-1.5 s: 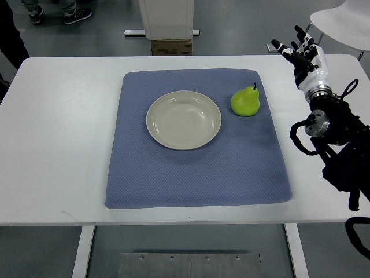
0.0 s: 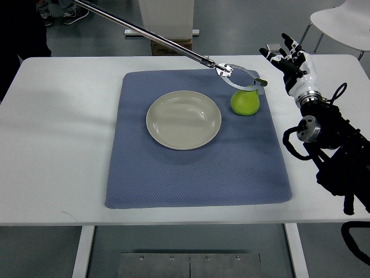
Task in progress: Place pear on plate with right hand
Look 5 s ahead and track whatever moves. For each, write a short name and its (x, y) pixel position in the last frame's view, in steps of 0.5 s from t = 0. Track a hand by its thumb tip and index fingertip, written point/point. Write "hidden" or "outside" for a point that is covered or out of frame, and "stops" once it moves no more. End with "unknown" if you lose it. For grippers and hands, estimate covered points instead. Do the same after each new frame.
green pear: (245, 102) (245, 102) (245, 102) (245, 102) (245, 102) (245, 102) (245, 102) (243, 98) (234, 82) (225, 65) (207, 74)
black and white robot hand: (261, 50)/(283, 34) (261, 50)/(283, 34) (261, 51)/(283, 35) (256, 59)/(277, 41) (246, 80)/(265, 56) (236, 99)/(253, 71) (231, 107)/(248, 78) (226, 108)/(241, 79) (220, 90)/(233, 63) (214, 72)/(225, 46) (197, 82)/(203, 54)

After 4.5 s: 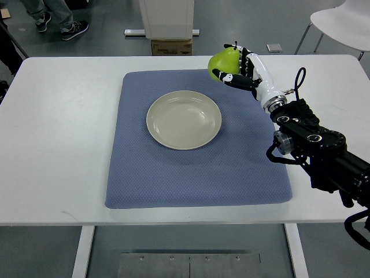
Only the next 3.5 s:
green pear: (224, 64) (206, 74) (183, 98) (185, 113) (192, 113) (187, 118) stops
black and white robot hand: (213, 71)/(224, 45) (196, 83)/(202, 55) (175, 108)/(176, 79) (176, 123)/(177, 96) (183, 124)/(184, 95) (185, 132)/(186, 95) (208, 112)/(212, 76) (225, 98)/(231, 63)

